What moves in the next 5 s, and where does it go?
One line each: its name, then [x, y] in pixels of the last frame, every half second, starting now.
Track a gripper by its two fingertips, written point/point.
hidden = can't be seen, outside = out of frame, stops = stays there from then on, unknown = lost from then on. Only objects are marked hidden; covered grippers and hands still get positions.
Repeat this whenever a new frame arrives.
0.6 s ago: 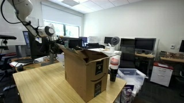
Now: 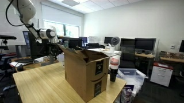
white plastic container: [63, 59] [64, 59] [65, 59] [67, 59] [68, 59] [69, 60] [69, 60] hidden hidden hidden hidden
gripper: [56, 59]/[56, 59] [57, 58]/[57, 59] [59, 58]/[59, 58] [61, 57]/[60, 57] [62, 57]/[62, 57] [64, 56]/[63, 57] [65, 56]/[65, 56] [66, 55]/[65, 56] [67, 55]/[66, 56] [68, 57]/[67, 57] [69, 57]/[68, 57]

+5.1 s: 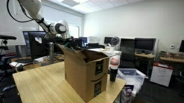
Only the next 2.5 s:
gripper: [68, 56]/[68, 56] [61, 51]/[61, 51] [58, 47]/[58, 47] [55, 45]/[55, 45] [52, 44]/[52, 43] [51, 43]/[48, 42]

